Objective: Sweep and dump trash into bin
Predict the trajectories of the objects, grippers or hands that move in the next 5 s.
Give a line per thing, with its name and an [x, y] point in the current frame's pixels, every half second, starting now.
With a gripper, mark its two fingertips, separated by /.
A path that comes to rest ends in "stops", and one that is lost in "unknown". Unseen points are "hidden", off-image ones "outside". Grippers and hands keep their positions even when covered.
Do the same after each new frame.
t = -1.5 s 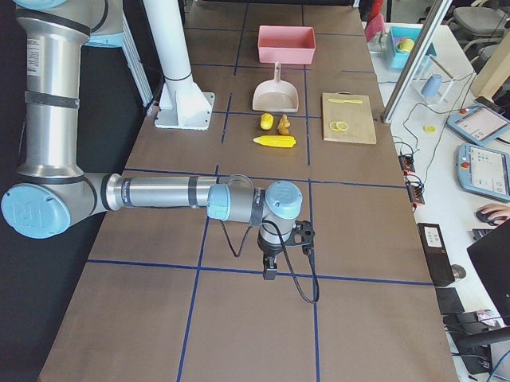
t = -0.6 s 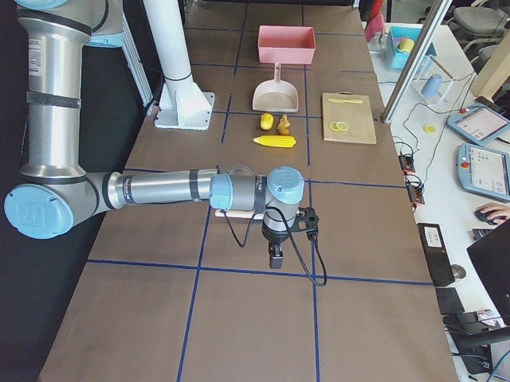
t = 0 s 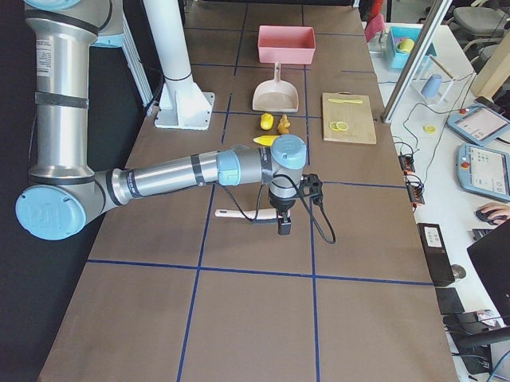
hand brush with dark bristles: [257, 215] [257, 215] [257, 215] [257, 215] [257, 215] [257, 215] [259, 212] [262, 208] [266, 207] stops
robot's left gripper: outside outside outside outside outside outside outside outside outside outside/[296, 5] [305, 26]/[292, 30]
robot's right gripper: [277, 208]/[281, 232] [274, 182]/[276, 203] [258, 191]/[260, 211] [248, 200]/[249, 219] [241, 206]/[242, 225] [239, 213]/[240, 226] [240, 214]/[240, 219] [244, 210]/[244, 215] [247, 208]/[248, 213] stops

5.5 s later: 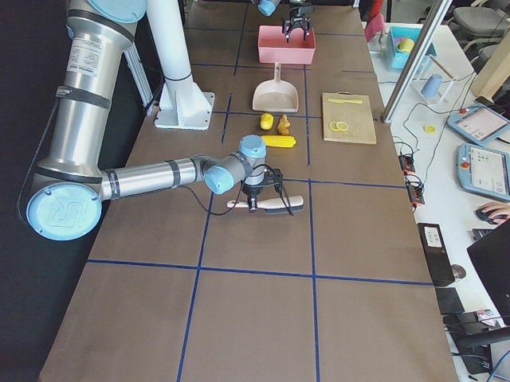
robot's left gripper: [303, 44]/[288, 46] [292, 64]/[276, 66] [286, 73]/[270, 75] [282, 78]/[266, 80] [282, 81]/[266, 82] [282, 83]/[267, 85] [281, 84]/[270, 85] [280, 84]/[274, 85] stops

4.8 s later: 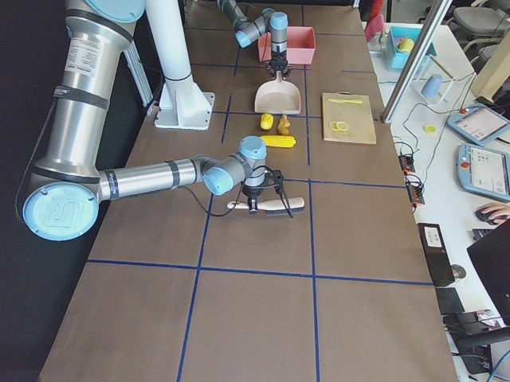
hand brush with dark bristles: [270, 205] [274, 198] [276, 185] [273, 163] [271, 149] [269, 140] [267, 134] [265, 130] [264, 126] [264, 121] [264, 114]
yellow corn cob: [276, 141] [276, 141] [276, 141] [276, 141] [275, 139] [275, 135] [276, 133] [275, 129] [275, 126] [275, 121] [276, 114]
small yellow lemon-like toy: [267, 121] [267, 121] [267, 121] hidden hidden [267, 121] [267, 121] [267, 118] [267, 115] [267, 110] [268, 103]
brown ginger root: [284, 125] [284, 125] [284, 125] [284, 125] [284, 125] [284, 125] [284, 122] [282, 118] [281, 115] [280, 111] [281, 105]
robot's right gripper: [252, 207]/[252, 213] [254, 204]/[254, 210] [261, 184]/[261, 189] [257, 160]/[257, 164] [253, 148]/[253, 152] [253, 139]/[252, 142] [249, 133]/[249, 136] [247, 127]/[246, 131] [247, 123]/[246, 126] [248, 118]/[247, 121] [249, 111]/[248, 114]

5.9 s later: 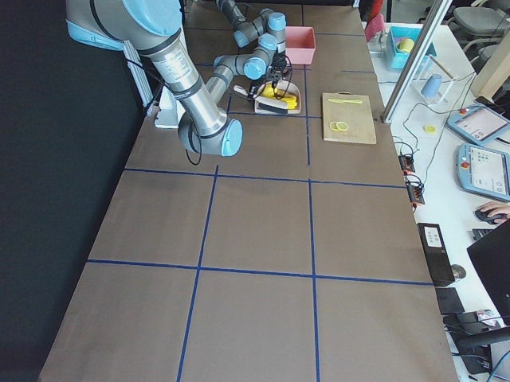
hand brush with dark bristles: [265, 101] [267, 100] [269, 99] [269, 103] [267, 113] [265, 124] [266, 120] stops
beige dustpan: [277, 95] [277, 95] [277, 95] [277, 95] [278, 95] [278, 95] [279, 94] [281, 90] [283, 86] [285, 81] [288, 73]
yellow corn cob: [277, 102] [278, 102] [278, 102] [278, 102] [279, 103] [279, 103] [280, 103] [282, 100] [284, 96] [286, 91] [289, 83]
small yellow lemon-like toy: [269, 91] [269, 90] [270, 89] [270, 88] [271, 88] [272, 88] [272, 88] [274, 85] [276, 82] [278, 78] [281, 72]
brown ginger root: [283, 95] [284, 95] [285, 95] [285, 95] [284, 95] [284, 95] [284, 94] [286, 91] [288, 88] [291, 83] [294, 76]
robot's left gripper: [282, 85]/[276, 85] [282, 85]/[276, 85] [282, 85]/[276, 85] [282, 85]/[276, 85] [282, 85]/[276, 85] [282, 84]/[276, 84] [282, 83]/[276, 84] [282, 83]/[277, 84] [284, 80]/[279, 80] [287, 72]/[281, 72] [288, 65]/[282, 65]
robot's right gripper: [250, 98]/[249, 101] [250, 95]/[249, 98] [254, 95]/[253, 98] [255, 97]/[254, 101] [251, 118]/[251, 121] [248, 125]/[249, 129] stops

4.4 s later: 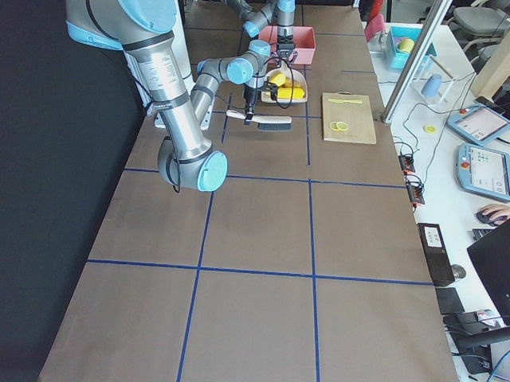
beige dustpan: [284, 83] [287, 76] [290, 68] [293, 54] [295, 32] [293, 19] [292, 14] [291, 21] stops
yellow corn cob: [285, 93] [288, 85] [292, 77] [294, 61] [296, 37] [295, 23] [294, 18] [293, 26] [292, 31] stops
small yellow lemon-like toy: [277, 80] [280, 74] [284, 68] [286, 53] [288, 31] [285, 18] [284, 13] [283, 20] stops
brown ginger root: [290, 85] [293, 78] [296, 71] [298, 68] hidden hidden hidden hidden [297, 24] stops
robot's left gripper: [286, 74]/[280, 74] [288, 67]/[282, 67] [288, 63]/[282, 63] [291, 52]/[285, 52] [291, 30]/[285, 30] [289, 14]/[284, 14] [289, 10]/[284, 11] [288, 18]/[283, 19] [287, 22]/[282, 23] [288, 21]/[283, 21] [291, 13]/[286, 13]

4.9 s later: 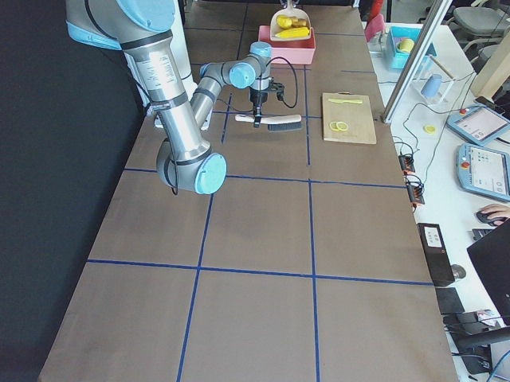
beige dustpan: [290, 22] [290, 18] [291, 15] [291, 16] [291, 24] [292, 32] [285, 49] [275, 72] [274, 86] [271, 92] [269, 95]
robot's left gripper: [291, 14]/[285, 15] [291, 10]/[286, 10] outside outside [298, 4]/[292, 5] [298, 18]/[292, 19] [286, 41]/[280, 41] [278, 63]/[272, 64] [277, 78]/[271, 78] [275, 84]/[269, 84] [274, 86]/[268, 86]
robot's right gripper: [256, 124]/[256, 127] [256, 124]/[256, 128] [256, 124]/[256, 128] [257, 125]/[257, 128] [261, 123]/[262, 127] [264, 124]/[264, 127] [264, 126]/[265, 130] stops

